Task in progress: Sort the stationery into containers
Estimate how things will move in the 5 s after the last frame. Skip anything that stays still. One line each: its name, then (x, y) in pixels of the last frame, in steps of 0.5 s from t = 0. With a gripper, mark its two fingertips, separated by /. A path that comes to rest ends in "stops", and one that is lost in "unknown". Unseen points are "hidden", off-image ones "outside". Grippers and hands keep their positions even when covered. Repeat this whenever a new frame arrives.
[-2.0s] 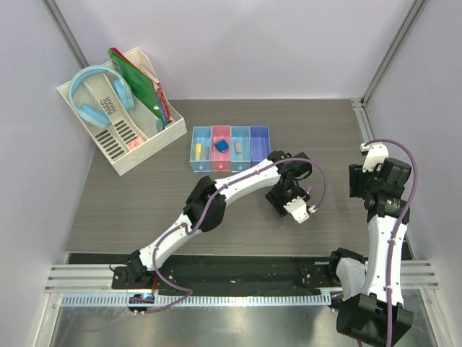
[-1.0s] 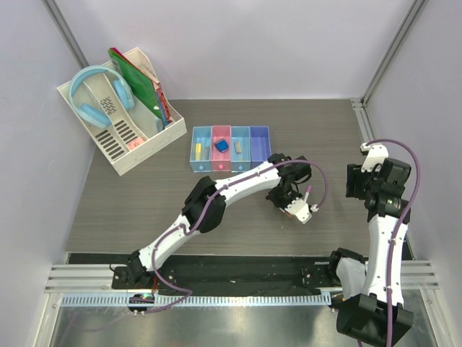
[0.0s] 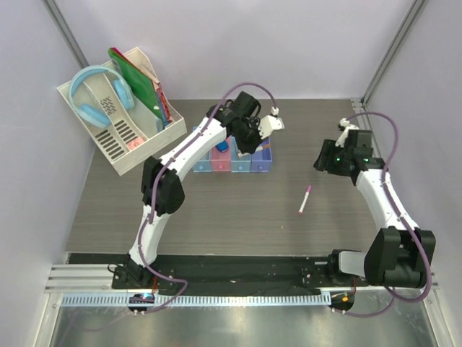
white marker with orange cap: (254, 150) (259, 135) (252, 137) (258, 144) (259, 146) (261, 149) stops
white marker with pink cap: (305, 200) (305, 200) (305, 200) (305, 200) (305, 200) (305, 200) (305, 200) (302, 198) (297, 196) (291, 179) (290, 176)
robot's left gripper: (255, 153)/(255, 153) (259, 137)/(259, 137) (253, 139)/(253, 139) (258, 146)/(258, 146) (259, 144)/(260, 144) (259, 142)/(270, 143) (255, 136)/(266, 136) (242, 132)/(253, 131) (211, 120)/(222, 119) (197, 140)/(209, 141) (182, 136)/(196, 138)
robot's right gripper: (316, 165)/(329, 168) (297, 177)/(310, 178) (294, 183)/(307, 183) (292, 189)/(306, 189) (293, 192)/(307, 192) (293, 192)/(307, 193) (299, 196)/(313, 198) (299, 195)/(306, 196) (297, 191)/(298, 191) (294, 174)/(294, 174) (281, 151)/(287, 151)

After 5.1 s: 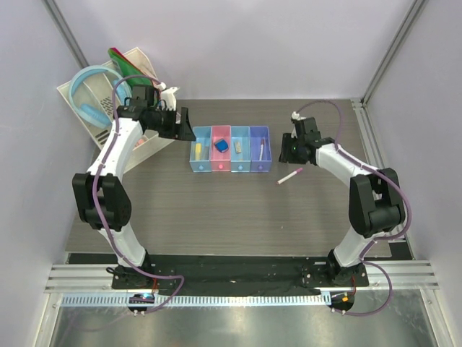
white marker with pink cap: (290, 176) (290, 176) (290, 176) (288, 169) (281, 145) (263, 131) (260, 143) (258, 150) stops
robot's left gripper: (181, 137)/(195, 138) (180, 138)/(197, 140) (177, 142)/(194, 144) (173, 141)/(189, 142) (167, 139)/(184, 137) (168, 144)/(185, 142) (167, 144)/(184, 143) (168, 148)/(184, 146) (168, 145)/(184, 143) (171, 148)/(188, 146) (183, 153)/(202, 153)
robot's right gripper: (280, 160)/(289, 160) (284, 172)/(296, 174) (285, 172)/(294, 173) (289, 171)/(290, 171) (283, 128)/(283, 128) (259, 125)/(259, 125) (256, 142)/(257, 142) (254, 140)/(260, 139) (256, 134)/(269, 132) (263, 139)/(286, 134) (261, 146)/(283, 141)

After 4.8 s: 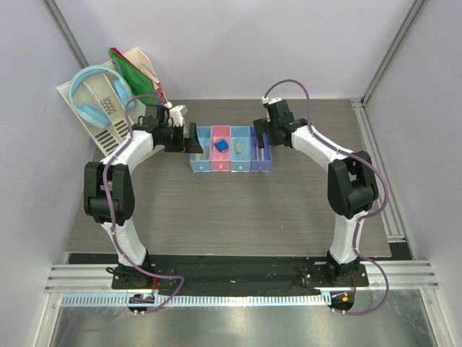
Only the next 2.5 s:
white marker with orange cap: (261, 149) (263, 151) (268, 159) (269, 164) stops
white marker with pink cap: (258, 150) (258, 152) (260, 159) (261, 165) stops
blue, pink and purple four-bin organizer: (230, 149) (231, 151) (233, 158) (235, 164) stops
robot's left gripper: (184, 151)/(202, 151) (183, 157)/(203, 158) (192, 164)/(212, 168) (193, 174)/(212, 178) (191, 148)/(211, 155) (146, 154)/(171, 159)
robot's right gripper: (262, 144)/(284, 138) (262, 156)/(283, 150) (266, 168)/(287, 162) (270, 173)/(291, 168) (272, 161)/(295, 154) (281, 159)/(305, 146)

